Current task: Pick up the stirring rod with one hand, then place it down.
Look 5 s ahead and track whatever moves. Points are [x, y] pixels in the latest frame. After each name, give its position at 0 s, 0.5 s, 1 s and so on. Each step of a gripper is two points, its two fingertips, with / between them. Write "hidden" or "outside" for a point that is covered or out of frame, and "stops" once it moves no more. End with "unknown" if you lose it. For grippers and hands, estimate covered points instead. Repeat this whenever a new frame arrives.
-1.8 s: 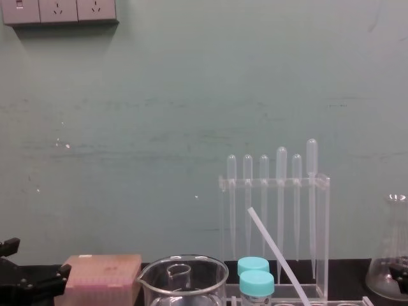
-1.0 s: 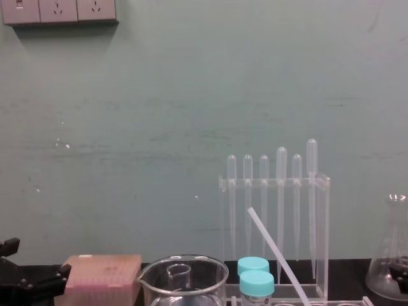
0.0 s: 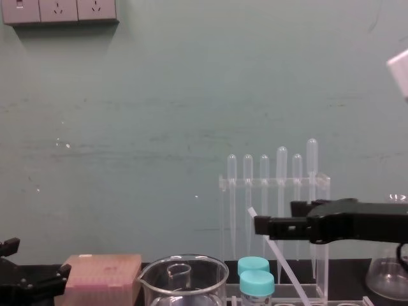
white plastic stirring rod: [298, 288] [298, 288] [298, 288] [298, 288] [299, 287] [302, 273] [318, 213] [335, 129] [342, 124] [347, 122] [349, 125]
right black gripper: [257, 225]/[293, 209] [240, 239]/[276, 224] [240, 239]/[274, 225] [247, 235]/[267, 227] [256, 233]/[263, 230] [266, 215]/[271, 213] [301, 146]/[306, 144] [325, 66]/[330, 65] [330, 62]/[335, 61] [334, 60]/[339, 59] [335, 63]/[340, 61]

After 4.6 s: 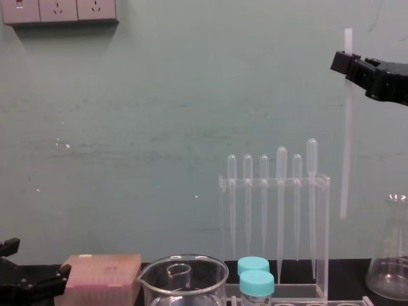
white plastic stirring rod: [347, 123] [349, 126] [347, 127] [339, 145] [333, 182] [325, 227] [315, 241] [314, 272] [314, 281] [305, 285] [301, 287]
right black gripper: [334, 61]/[339, 60] [335, 63]/[340, 62] [333, 64]/[339, 63] [325, 82]/[330, 80] [315, 117]/[320, 115] [305, 160]/[310, 158] [295, 174]/[300, 172] [291, 208]/[296, 206] [289, 218]/[296, 215] [282, 218]/[300, 210] [292, 220]/[325, 209]

